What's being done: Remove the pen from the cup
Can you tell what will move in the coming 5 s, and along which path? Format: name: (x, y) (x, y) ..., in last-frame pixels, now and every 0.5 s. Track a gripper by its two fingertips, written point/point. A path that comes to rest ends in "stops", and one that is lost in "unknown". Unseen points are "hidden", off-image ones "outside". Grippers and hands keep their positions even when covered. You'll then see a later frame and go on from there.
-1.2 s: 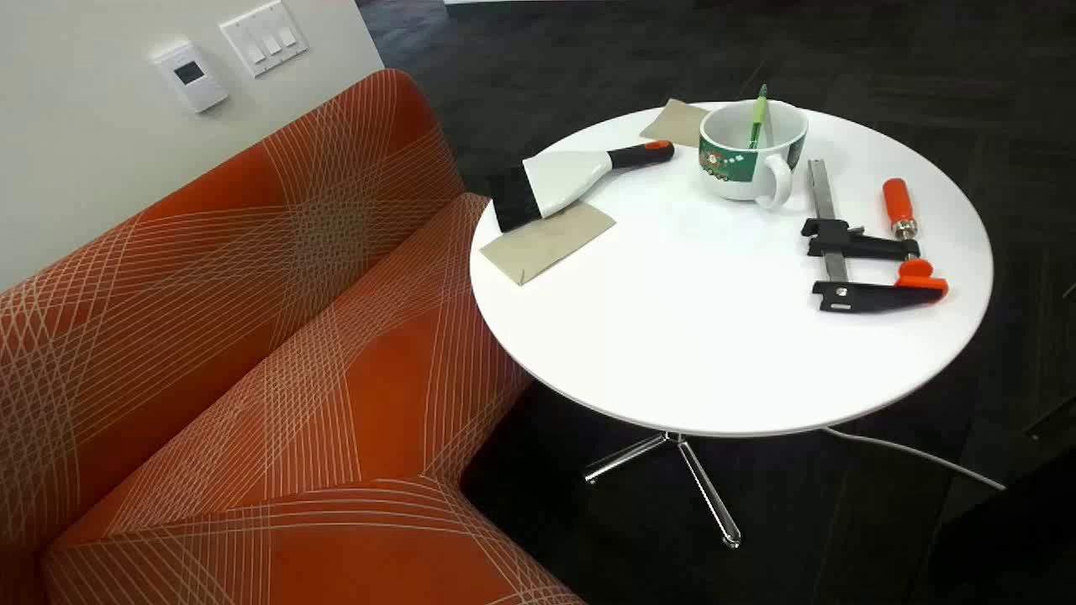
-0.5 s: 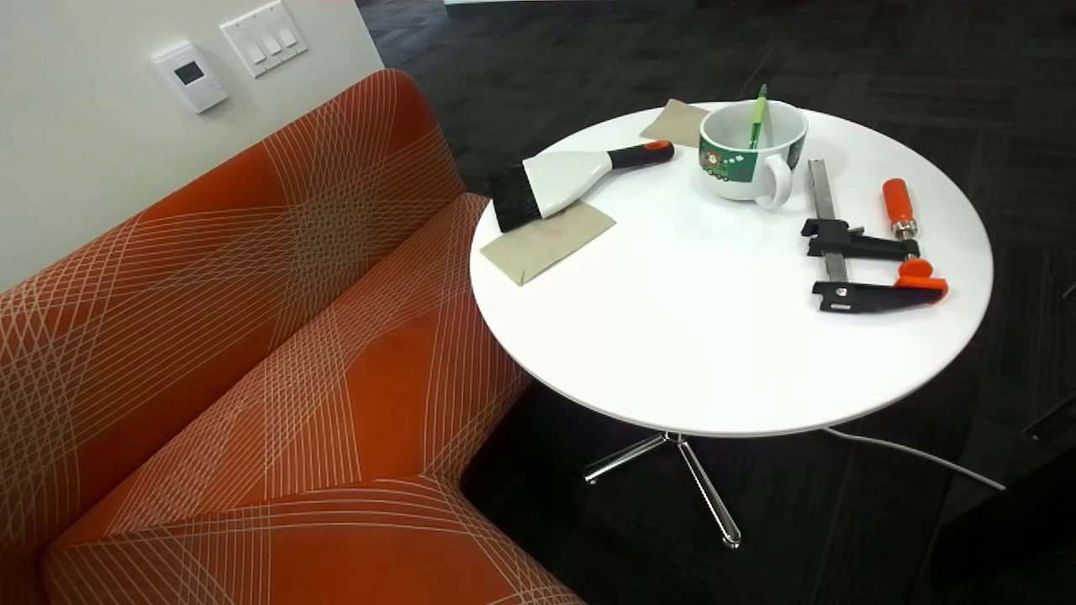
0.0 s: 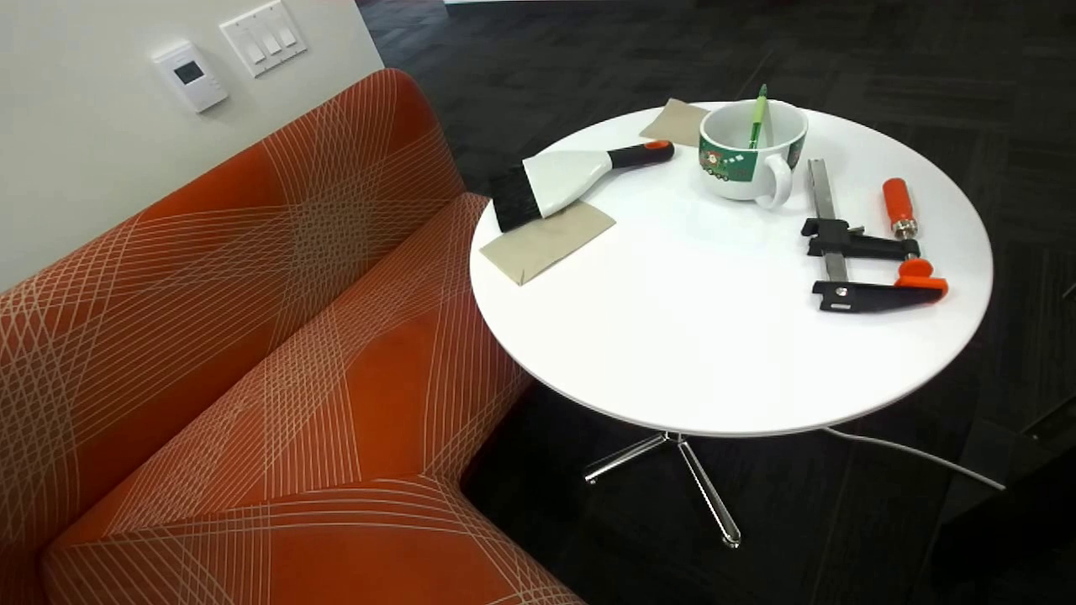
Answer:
green pen: (755, 133) (755, 133) (755, 133) (755, 133) (755, 133) (755, 133) (755, 133) (754, 133) (747, 127) (736, 83) (721, 62)
gripper: outside outside outside outside (873, 6)/(773, 28) (820, 70)/(743, 85) (785, 109)/(739, 117) (775, 127)/(733, 135) (751, 130)/(742, 132) (748, 64)/(738, 66) (715, 16)/(704, 18)

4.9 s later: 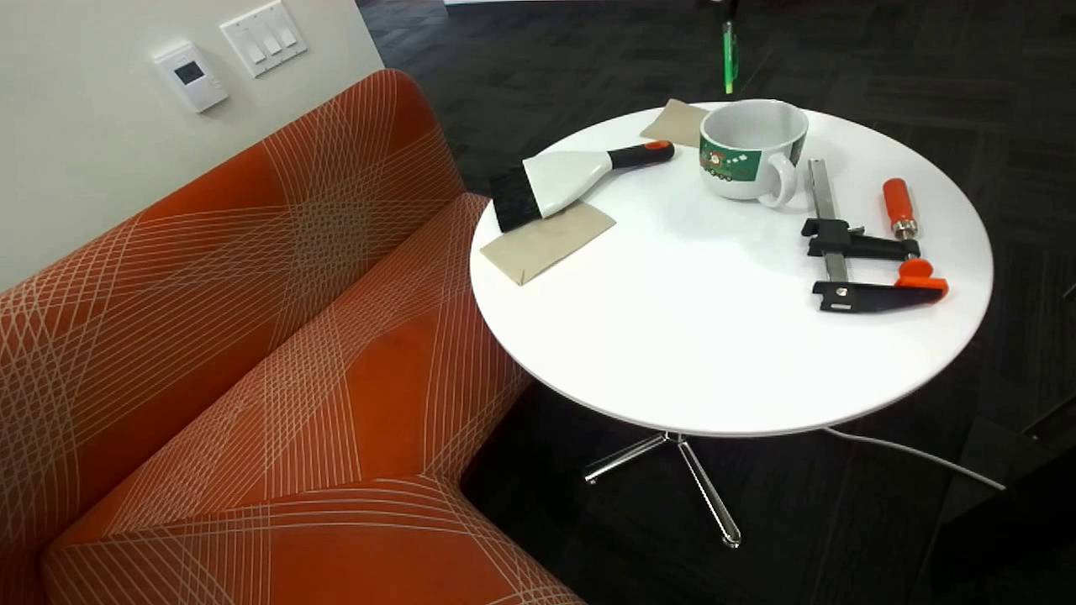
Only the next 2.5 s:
green pen: (728, 42) (703, 118) (704, 197) (669, 243) (659, 280) (644, 299)
gripper: (729, 13)/(718, 15) (694, 85)/(684, 88) (688, 172)/(680, 178) (651, 225)/(644, 232) (645, 262)/(639, 270) (645, 241)/(609, 278)

